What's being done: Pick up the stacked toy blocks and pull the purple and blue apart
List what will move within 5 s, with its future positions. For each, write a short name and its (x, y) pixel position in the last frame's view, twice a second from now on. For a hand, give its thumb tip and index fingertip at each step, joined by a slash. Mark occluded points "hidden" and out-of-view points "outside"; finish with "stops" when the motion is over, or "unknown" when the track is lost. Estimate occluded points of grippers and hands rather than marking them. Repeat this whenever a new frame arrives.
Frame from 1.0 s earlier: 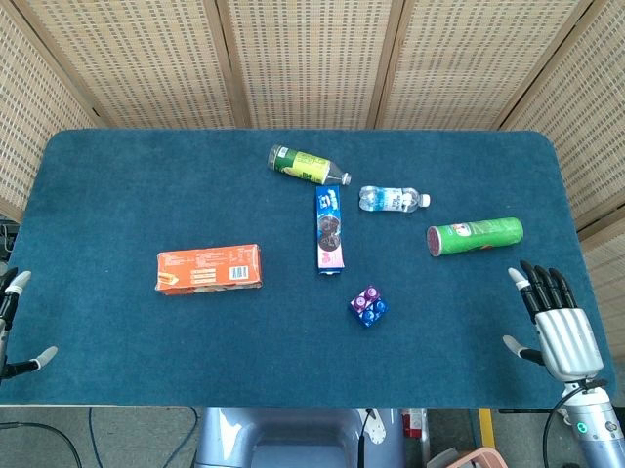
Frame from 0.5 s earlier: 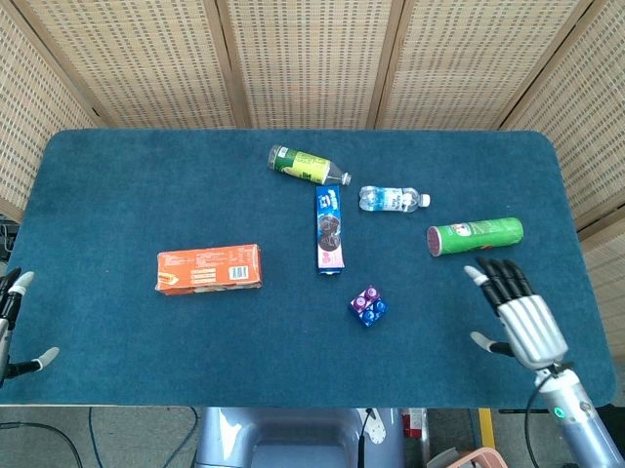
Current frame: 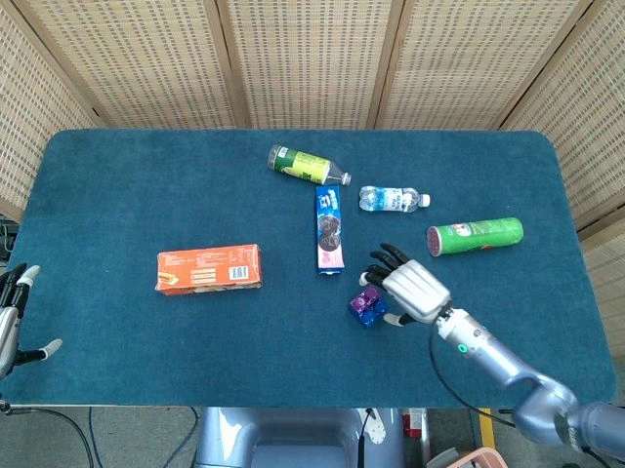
purple toy block: (365, 298) (365, 298) (364, 300) (367, 302) (358, 295) (332, 255) (308, 233) (292, 231) (284, 234) (283, 235) (299, 227)
blue toy block: (368, 308) (368, 308) (367, 309) (368, 311) (358, 304) (324, 267) (294, 246) (276, 244) (269, 247) (268, 249) (237, 244)
left robot hand: (61, 341)/(38, 267) (64, 340)/(43, 267) (63, 341)/(42, 268) (64, 342)/(44, 268) (67, 341)/(48, 267) (131, 303)/(122, 227) (196, 275)/(196, 200) (240, 267)/(247, 201) (257, 267)/(263, 218) (260, 267)/(263, 227) (229, 264)/(231, 225)
right robot hand: (385, 317)/(361, 283) (370, 316)/(347, 291) (366, 312)/(348, 294) (373, 310)/(358, 295) (363, 302)/(353, 289) (335, 265)/(332, 246) (309, 244)/(312, 224) (292, 243)/(297, 223) (285, 246)/(289, 226) (284, 246)/(288, 227) (300, 238)/(305, 220)

